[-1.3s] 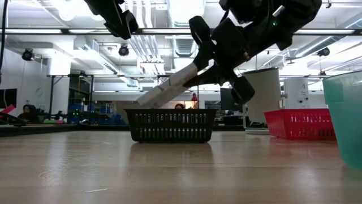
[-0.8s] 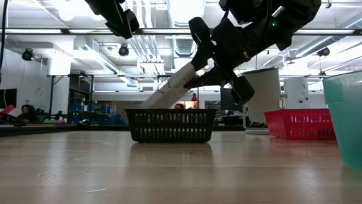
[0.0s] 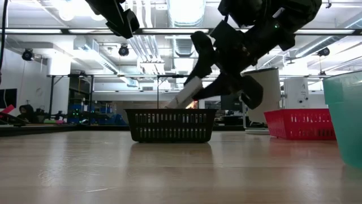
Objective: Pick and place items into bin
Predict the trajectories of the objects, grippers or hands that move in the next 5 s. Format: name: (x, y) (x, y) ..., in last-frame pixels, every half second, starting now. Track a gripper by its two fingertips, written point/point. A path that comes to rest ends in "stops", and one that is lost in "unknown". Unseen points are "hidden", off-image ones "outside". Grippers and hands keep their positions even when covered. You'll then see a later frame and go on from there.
long white box: (173, 105) (171, 106) (169, 124) (169, 133) stops
robot's left gripper: (130, 37)/(122, 27) (130, 38)/(122, 28) (128, 39)/(121, 29) (139, 46)/(130, 38) (146, 45)/(139, 42) (115, 45)/(114, 45) (94, 53)/(94, 53) (85, 53)/(85, 53) (85, 56)/(85, 56) (86, 56)/(86, 56) (86, 60)/(86, 60)
robot's right gripper: (191, 96)/(183, 86) (199, 96)/(190, 88) (200, 84)/(190, 79) (208, 48)/(202, 50) (212, 51)/(210, 54) (213, 53)/(211, 57) (215, 47)/(214, 51) (257, 31)/(256, 32) (281, 24)/(281, 24) (286, 39)/(286, 39) (289, 43)/(289, 43)

